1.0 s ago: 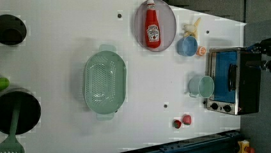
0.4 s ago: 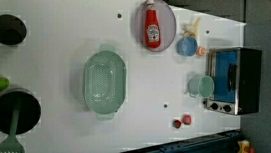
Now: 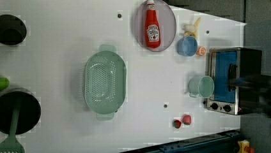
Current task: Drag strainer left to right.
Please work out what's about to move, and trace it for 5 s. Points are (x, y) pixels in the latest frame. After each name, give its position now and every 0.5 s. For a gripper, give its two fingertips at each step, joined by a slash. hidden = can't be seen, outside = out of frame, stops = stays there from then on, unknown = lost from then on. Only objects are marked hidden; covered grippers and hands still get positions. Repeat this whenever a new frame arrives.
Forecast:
green oval strainer: (105, 82) (105, 82) (105, 82) (106, 83) (112, 83) (121, 82) (134, 78) (148, 76) (160, 75) (176, 77) (185, 78)
black robot gripper: (227, 82)/(241, 108) (146, 92)/(161, 113) (113, 83)/(121, 105) (113, 78)/(117, 99) (116, 75)/(119, 95) (121, 73)/(123, 92) (133, 70)/(134, 88) (147, 68)/(147, 87) (161, 68)/(160, 86) (176, 70)/(175, 87) (185, 71)/(185, 87)

